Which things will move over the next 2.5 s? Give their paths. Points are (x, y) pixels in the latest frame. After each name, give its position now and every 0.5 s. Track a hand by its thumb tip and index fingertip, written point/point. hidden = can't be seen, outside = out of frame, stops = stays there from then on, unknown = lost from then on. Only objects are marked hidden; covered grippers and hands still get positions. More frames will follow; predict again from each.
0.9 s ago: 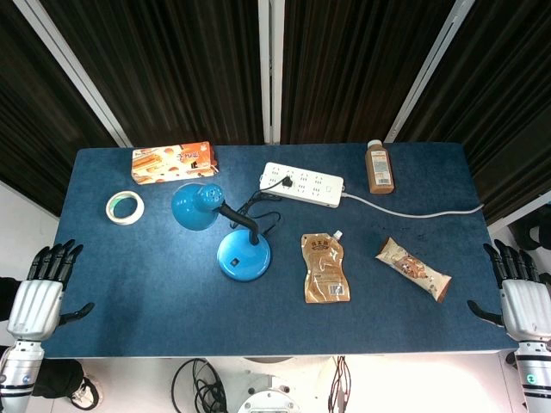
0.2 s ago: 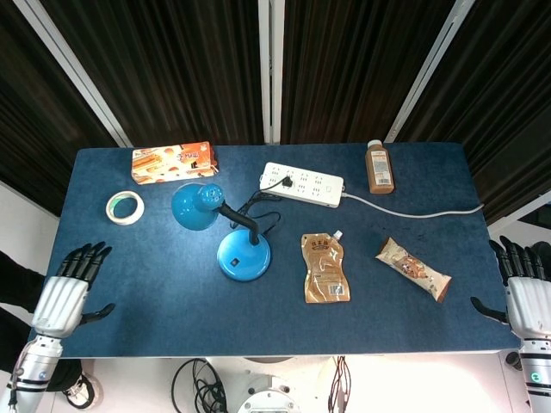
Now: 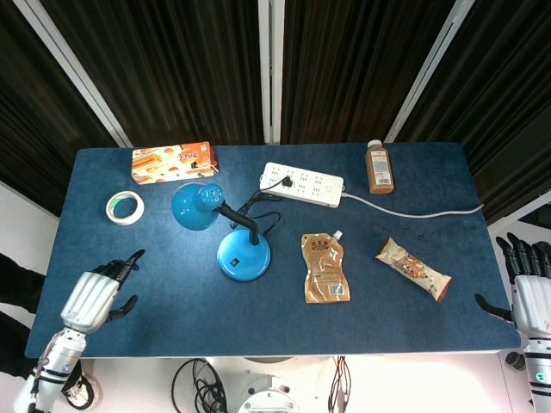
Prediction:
left robot hand: (136, 297)/(144, 250) (190, 298)/(212, 264) (211, 290)/(236, 261) stops
right robot hand: (476, 295)/(498, 238) (488, 293)/(514, 237) (498, 290)/(525, 236) stops

